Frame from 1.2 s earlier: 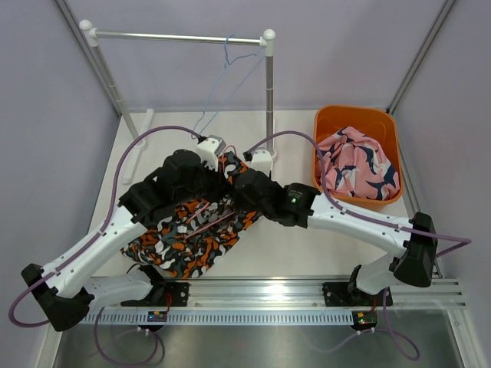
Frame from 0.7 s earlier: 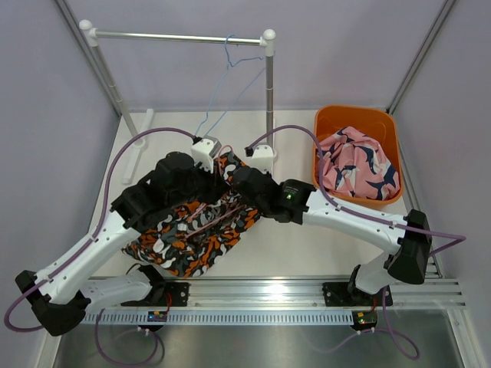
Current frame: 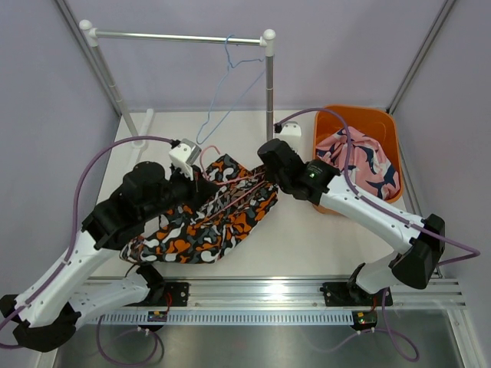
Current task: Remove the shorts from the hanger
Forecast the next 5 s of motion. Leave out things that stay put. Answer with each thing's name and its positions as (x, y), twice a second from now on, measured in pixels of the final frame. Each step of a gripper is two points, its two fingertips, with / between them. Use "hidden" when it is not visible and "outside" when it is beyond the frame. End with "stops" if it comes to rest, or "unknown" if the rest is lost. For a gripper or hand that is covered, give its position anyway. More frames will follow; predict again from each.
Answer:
orange camouflage shorts: (203, 217) (203, 215) (203, 228) (271, 184) (336, 146) (363, 136) (357, 147) (352, 162) (344, 164) stops
pink wire hanger: (225, 190) (226, 183) (229, 154) (207, 124) (192, 123) (201, 136) (211, 145) (216, 148) (213, 148) (204, 147) (195, 146)
robot's left gripper: (218, 186)/(219, 187) (214, 178)/(215, 178) (228, 138)/(228, 138) (200, 97)/(200, 97) (187, 108)/(188, 108) (196, 117)/(197, 117) (209, 125)/(209, 125) (214, 127)/(215, 127) (209, 128)/(210, 128) (200, 128)/(201, 128) (189, 126)/(190, 126)
robot's right gripper: (272, 167)/(272, 167) (275, 170)/(275, 170) (259, 178)/(259, 178) (305, 131)/(305, 131) (429, 42)/(429, 42) (489, 3)/(489, 3) (443, 51)/(443, 51) (343, 131)/(343, 131) (315, 174)/(315, 174) (326, 169)/(327, 170) (325, 165)/(329, 168)

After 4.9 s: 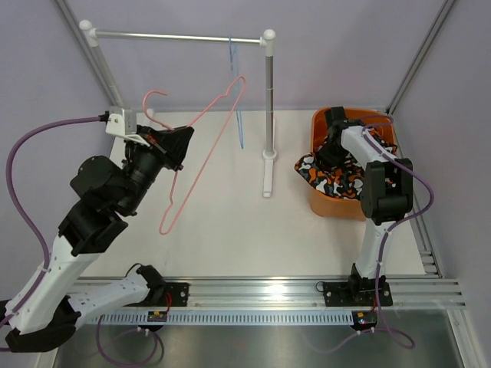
pink wire hanger: (196, 146) (185, 140) (183, 135) (182, 119) (185, 100) (192, 86) (192, 84) (193, 81) (198, 78) (194, 81) (190, 81)
blue wire hanger: (236, 90) (234, 92) (233, 92) (238, 91) (233, 90) (236, 83) stops
robot's left gripper: (190, 127)/(191, 127) (181, 113)/(182, 113) (185, 108)/(186, 108) (180, 93)/(181, 93) (184, 78)/(184, 78) (191, 66)/(191, 66) (190, 64)/(191, 64) (187, 47)/(187, 47) (195, 55)/(196, 55) (191, 62)/(201, 61) (174, 56)/(191, 54)
robot's right gripper: (325, 164)/(329, 167) (325, 155)/(337, 166) (331, 126)/(353, 143) (342, 123)/(366, 140) (339, 127)/(362, 142) (340, 129)/(365, 143) (340, 131)/(365, 145) (340, 132)/(365, 145) (339, 134)/(364, 147) stops

